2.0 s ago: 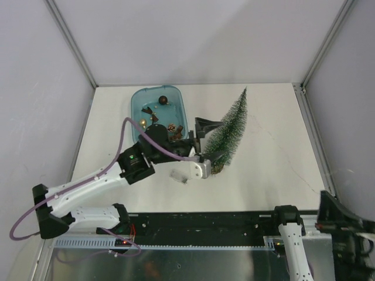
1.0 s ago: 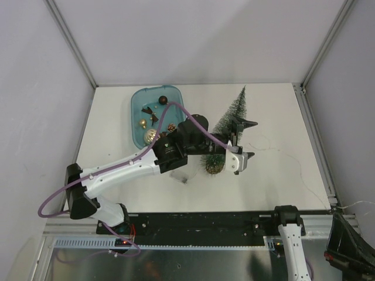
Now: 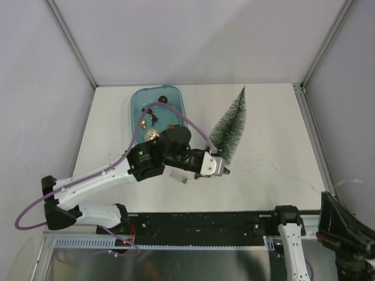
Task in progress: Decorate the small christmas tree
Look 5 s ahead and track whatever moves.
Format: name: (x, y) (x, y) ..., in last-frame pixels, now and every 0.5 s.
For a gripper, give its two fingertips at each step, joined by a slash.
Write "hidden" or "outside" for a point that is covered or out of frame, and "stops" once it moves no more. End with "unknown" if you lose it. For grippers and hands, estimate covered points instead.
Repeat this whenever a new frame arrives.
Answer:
wire string lights with clear battery box: (234, 167) (227, 162) (210, 156) (194, 151) (196, 147) (199, 143) (204, 145) (209, 147) (212, 149) (216, 152) (216, 155)
robot's left gripper: (230, 173)/(230, 173) (205, 185)/(205, 185) (187, 162)/(187, 162) (171, 155)/(171, 155) (177, 133)/(177, 133) (178, 101)/(178, 101) (187, 98)/(197, 108) (192, 101)/(205, 116) (180, 93)/(194, 108) (178, 89)/(192, 107) (197, 103)/(209, 124)
robot's right gripper: (329, 191)/(329, 191) (321, 138)/(321, 138) (294, 85)/(294, 85) (263, 57)/(263, 57) (267, 44)/(267, 44) (283, 37)/(283, 37) (288, 43)/(288, 43) (312, 59)/(312, 59) (345, 103)/(345, 103) (342, 136)/(342, 136) (284, 148)/(284, 148)

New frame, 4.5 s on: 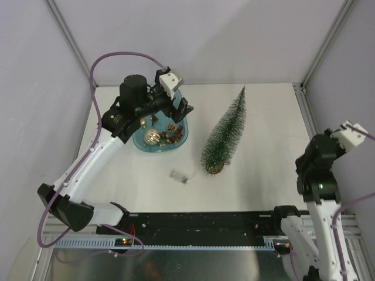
small frosted green Christmas tree: (224, 136) (224, 136) (224, 136) (224, 136) (224, 136) (224, 136) (225, 136) (226, 137) (232, 140) (237, 142) (237, 142)
wire string lights with clear battery box: (217, 152) (216, 155) (216, 158) (220, 157) (226, 157) (229, 157) (229, 157) (228, 158) (226, 159) (223, 158) (217, 155)
robot's left gripper: (179, 89)/(194, 108) (198, 103)/(210, 126) (223, 128)/(227, 156) (241, 150)/(238, 178) (263, 156)/(260, 180) (254, 168)/(251, 191) (264, 149)/(265, 172) (266, 162)/(266, 163) (261, 177)/(261, 177) (235, 165)/(235, 165) (228, 154)/(228, 154)
robot's right gripper: (339, 139)/(339, 139) (280, 148)/(280, 148) (282, 146)/(282, 146) (300, 146)/(300, 146) (309, 149)/(309, 149) (315, 153)/(315, 153) (315, 153)/(315, 153) (319, 151)/(319, 151) (317, 141)/(317, 141) (295, 126)/(295, 126) (284, 111)/(284, 111)

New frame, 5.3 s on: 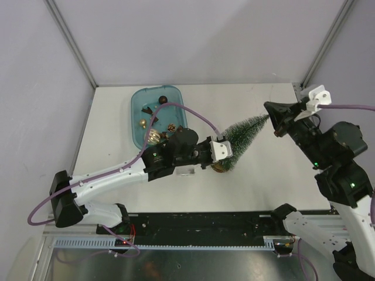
robot's left gripper: (225, 153)/(225, 153) (221, 151)/(221, 151) (212, 141)/(217, 157) (227, 114)/(235, 141) (245, 123)/(251, 149) (248, 121)/(252, 134) (245, 121)/(250, 133) (244, 121)/(248, 134) (239, 122)/(244, 137) (239, 125)/(243, 139) (239, 125)/(243, 140)
robot's right gripper: (266, 101)/(266, 101) (243, 82)/(243, 82) (252, 72)/(252, 72) (255, 80)/(255, 80) (270, 96)/(270, 96) (279, 112)/(279, 112) (274, 125)/(274, 125) (249, 130)/(249, 130) (232, 121)/(241, 114) (234, 101)/(252, 89) (237, 86)/(255, 75)

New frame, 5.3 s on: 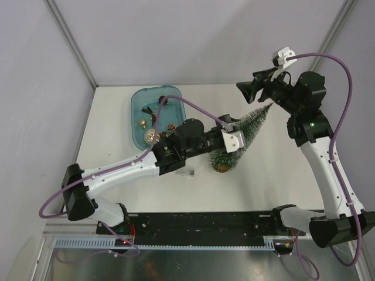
robot's left gripper: (241, 121)/(246, 142) (247, 130)/(248, 131) (245, 132)/(245, 132) (242, 137)/(242, 137) (243, 140)/(243, 140) (243, 139)/(243, 139) (243, 108)/(251, 131) (247, 116)/(248, 118) (244, 120)/(244, 120) (230, 102)/(241, 127) (183, 57)/(206, 78)
robot's right gripper: (238, 83)/(253, 73) (244, 80)/(256, 73) (242, 81)/(251, 77) (246, 78)/(254, 72) (237, 82)/(245, 76) (246, 78)/(257, 75) (244, 81)/(256, 76) (264, 73)/(280, 65) (286, 64)/(310, 55) (292, 60)/(314, 54) (268, 63)/(289, 55)

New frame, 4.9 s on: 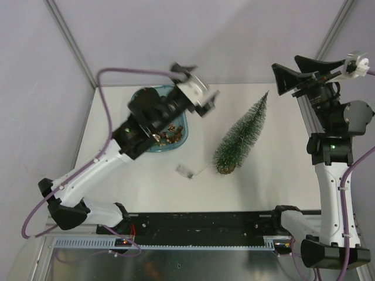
large ribbed gold bauble: (152, 137) (152, 137) (152, 137) (152, 137) (153, 138) (155, 132) (159, 113) (185, 117) (207, 117) (216, 111) (223, 109)
robot's left gripper: (197, 66)/(218, 89) (141, 87)/(162, 96) (138, 111)/(156, 116) (139, 126)/(156, 131) (147, 136)/(162, 140) (150, 135)/(162, 138) (147, 106)/(160, 111) (185, 115)/(193, 125) (206, 113)/(213, 123) (215, 105)/(222, 115) (221, 104)/(228, 113)
robot's right gripper: (275, 63)/(296, 55) (204, 112)/(223, 93) (186, 150)/(204, 132) (182, 147)/(203, 131) (183, 153)/(204, 137) (188, 151)/(209, 135) (203, 142)/(227, 128) (253, 123)/(281, 117) (276, 130)/(303, 136) (267, 143)/(291, 148) (263, 144)/(286, 149)

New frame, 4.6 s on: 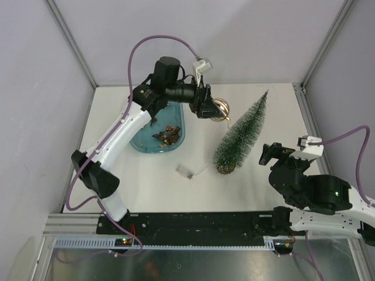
large ribbed gold bauble: (219, 109) (224, 108) (226, 113) (223, 116) (221, 119) (222, 117) (223, 115) (224, 117) (229, 123) stops
robot's left gripper: (217, 105)/(223, 115) (222, 104)/(229, 113) (224, 109)/(230, 118) (221, 115)/(228, 124) (219, 116)/(226, 125) (220, 109)/(227, 118) (221, 111)/(228, 119) (223, 113)/(229, 122) (228, 118)/(234, 127) stops
robot's right gripper: (266, 144)/(290, 149) (262, 143)/(285, 149) (258, 134)/(280, 141) (255, 134)/(276, 139) (254, 139)/(274, 144) (251, 136)/(271, 141) (251, 135)/(269, 139) (251, 135)/(268, 139) stops

